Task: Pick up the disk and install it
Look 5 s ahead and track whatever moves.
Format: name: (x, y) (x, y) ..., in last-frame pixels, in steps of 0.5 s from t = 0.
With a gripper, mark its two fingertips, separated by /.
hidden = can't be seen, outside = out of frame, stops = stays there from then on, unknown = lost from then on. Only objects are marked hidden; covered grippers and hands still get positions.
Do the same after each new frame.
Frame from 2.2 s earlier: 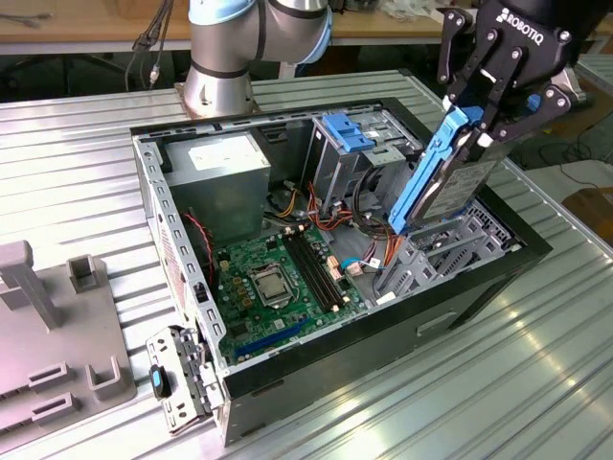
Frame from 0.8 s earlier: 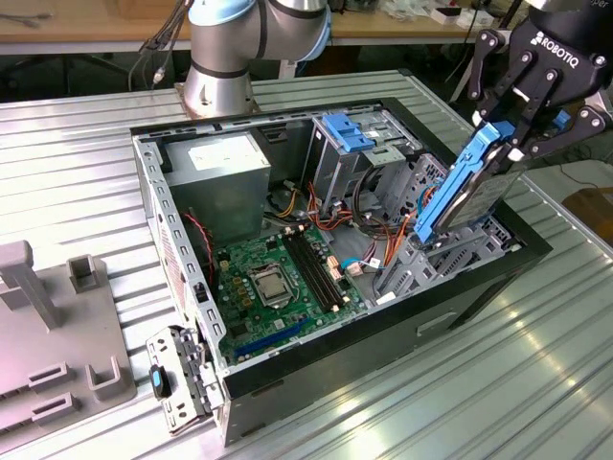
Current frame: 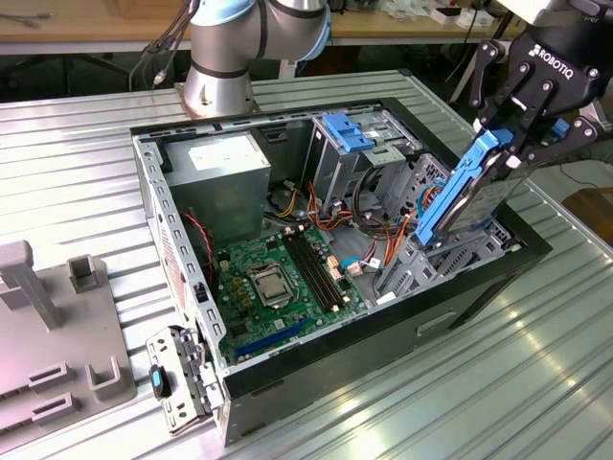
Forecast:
hard disk in blue caddy: (490, 184) (489, 186) (488, 186) (487, 187) (486, 188) (482, 192) (480, 194) (479, 196) (476, 198) (474, 202) (471, 205)
gripper: (480, 153)/(497, 172) (478, 155)/(495, 173) (476, 155)/(494, 173) (476, 155)/(494, 173) (474, 158)/(491, 176) (472, 161)/(489, 179) (469, 164)/(486, 182) (468, 167)/(485, 185) (465, 170)/(482, 188) (463, 173)/(479, 191) (461, 176)/(477, 194)

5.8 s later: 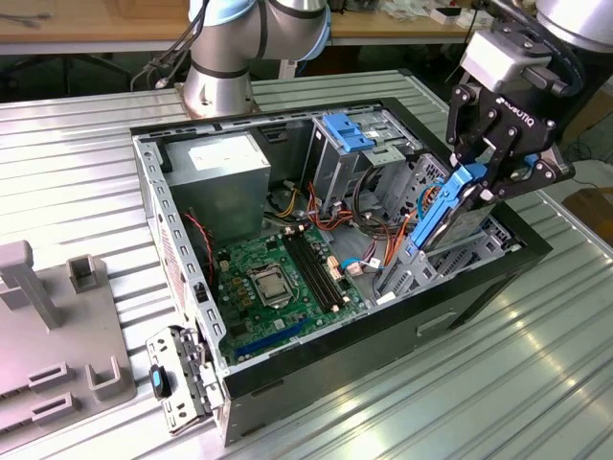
hard disk in blue caddy: (467, 210) (464, 214) (461, 218) (458, 222) (455, 225) (452, 228) (450, 230) (447, 233) (445, 235) (439, 243) (431, 253)
gripper: (456, 183)/(472, 201) (454, 187)/(469, 205) (450, 192)/(466, 210) (447, 198)/(462, 215) (444, 202)/(459, 219) (442, 206)/(456, 223) (439, 209)/(454, 227) (437, 213)/(451, 230) (434, 217)/(448, 234) stops

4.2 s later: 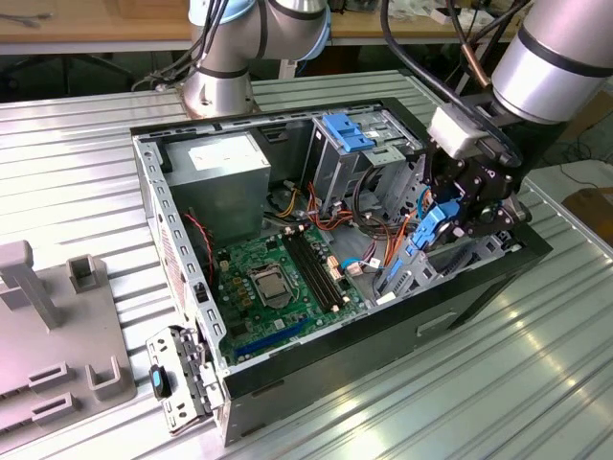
hard disk in blue caddy: (444, 236) (435, 247) (430, 253) stops
gripper: (434, 218)/(447, 235) (433, 219)/(446, 237) (431, 217)/(448, 239) (437, 224)/(443, 232) (449, 225)/(449, 225) (456, 222)/(456, 223) (456, 222)/(456, 223) (460, 221)/(460, 221) (469, 218)/(469, 218) (474, 216)/(474, 216) (477, 212)/(477, 213)

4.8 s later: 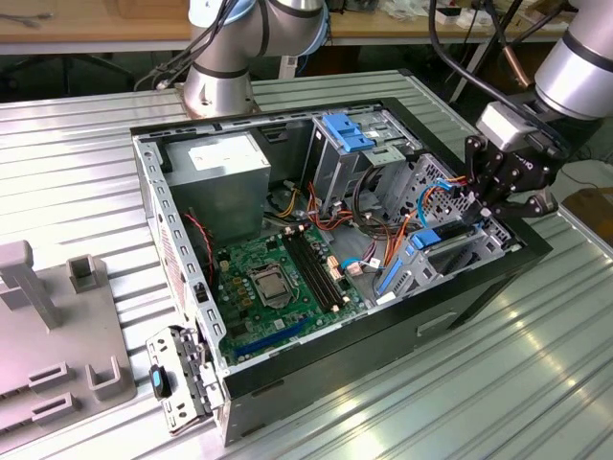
gripper: (475, 214)/(476, 215) (478, 211)/(479, 211) (479, 210)/(480, 210) (480, 209)/(480, 209) (479, 207)/(479, 208) (477, 205)/(477, 205) (472, 199)/(472, 199) (472, 198)/(472, 198) (472, 197)/(473, 198) stops

